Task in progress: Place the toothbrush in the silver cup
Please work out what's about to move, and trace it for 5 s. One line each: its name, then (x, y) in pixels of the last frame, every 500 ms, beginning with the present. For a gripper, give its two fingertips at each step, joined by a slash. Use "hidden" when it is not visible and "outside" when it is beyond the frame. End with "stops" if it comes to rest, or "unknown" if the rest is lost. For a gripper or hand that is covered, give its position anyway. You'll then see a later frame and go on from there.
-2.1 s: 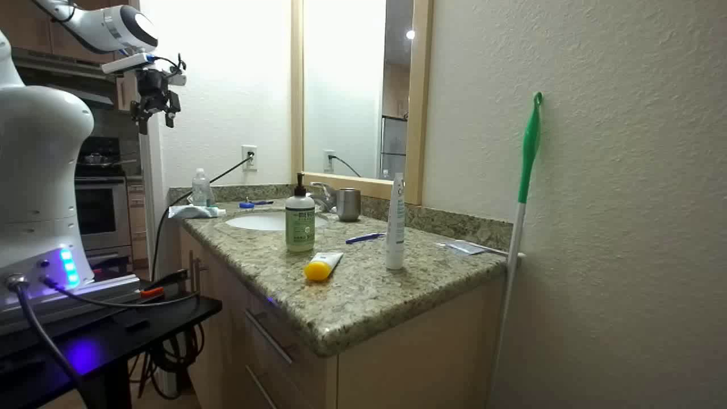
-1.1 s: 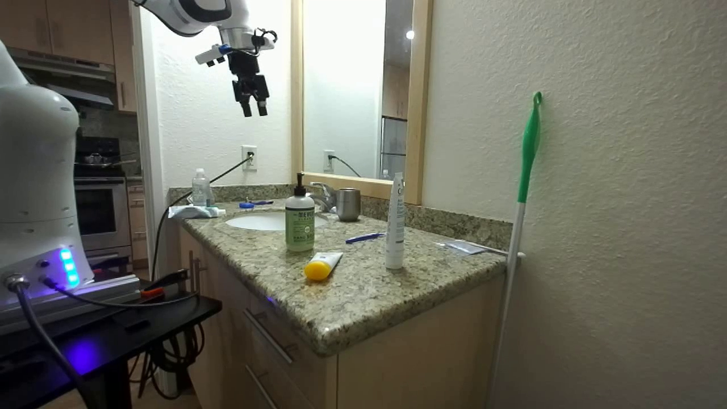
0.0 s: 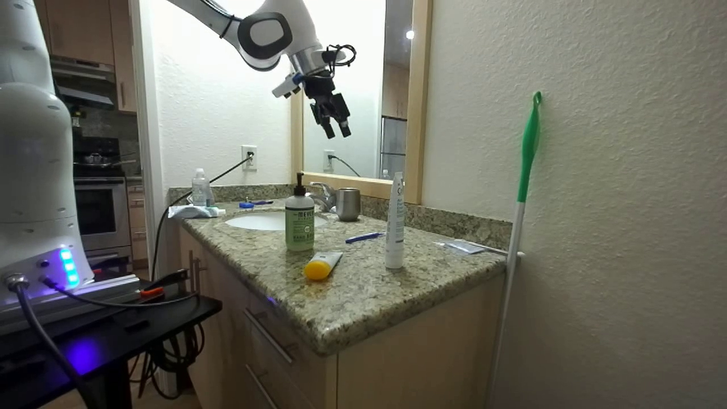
gripper: (347, 136)/(332, 138) (352, 146)/(338, 147) (366, 174)/(350, 177) (383, 193)/(367, 197) (386, 206)/(362, 208) (392, 217)/(368, 218) (396, 226)/(373, 224) (395, 224)/(373, 221) (395, 226)/(373, 223) (394, 236)/(373, 234) (385, 238)/(373, 235)

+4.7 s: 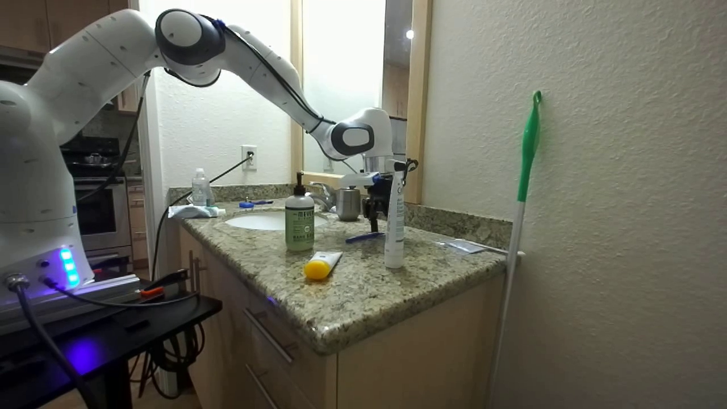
blue toothbrush: (368, 236) (375, 229) (382, 222) (380, 209) (362, 185) (344, 162) (346, 155) (350, 150) (329, 161) (335, 161) (341, 163)
gripper: (393, 236)/(375, 234) (380, 238)/(373, 236) (392, 232)/(390, 231) (388, 202)/(386, 203) (361, 170)/(359, 170) (346, 155)/(343, 156) (353, 130)/(351, 131) (355, 141)/(353, 142) (332, 153)/(330, 153) (337, 147)/(334, 147) (345, 154)/(343, 154)

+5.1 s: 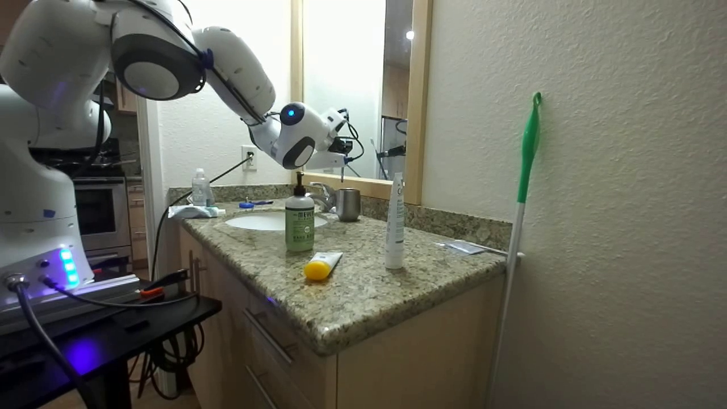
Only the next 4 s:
blue toothbrush: (343, 165) (349, 168) (351, 171) (351, 173) (352, 177) (353, 180) (353, 187) stops
gripper: (345, 154)/(343, 154) (351, 153)/(349, 153) (355, 157)/(353, 157) (357, 162)/(355, 162) (358, 164)/(356, 164) (358, 164)/(356, 164) (359, 172)/(356, 172) (361, 177)/(347, 176) (359, 171)/(337, 171)

